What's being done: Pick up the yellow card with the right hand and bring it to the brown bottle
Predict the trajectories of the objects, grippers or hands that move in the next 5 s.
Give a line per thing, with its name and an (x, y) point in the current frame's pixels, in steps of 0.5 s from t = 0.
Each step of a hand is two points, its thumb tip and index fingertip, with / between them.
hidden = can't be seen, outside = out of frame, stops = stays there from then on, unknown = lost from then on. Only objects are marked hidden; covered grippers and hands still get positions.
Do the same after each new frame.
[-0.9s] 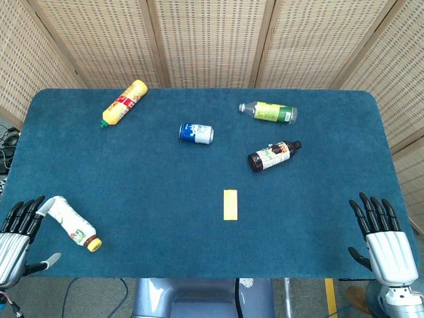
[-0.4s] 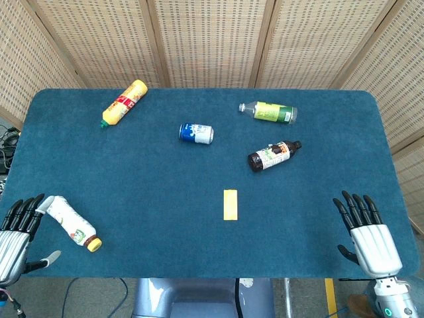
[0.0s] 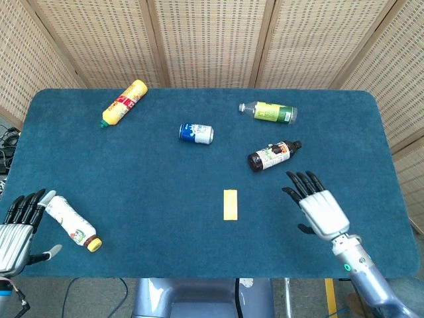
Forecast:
left robot hand: (60, 246)/(54, 191) (60, 237)/(53, 184) stops
right robot hand: (299, 226)/(284, 189) (249, 214)/(235, 186) (234, 222)/(220, 197) (234, 223)/(220, 200) (233, 221)/(220, 201) (233, 209)/(221, 188) (233, 216)/(221, 200) (231, 218)/(220, 205) (233, 214)/(223, 200) (234, 212)/(224, 199) (234, 209)/(224, 197)

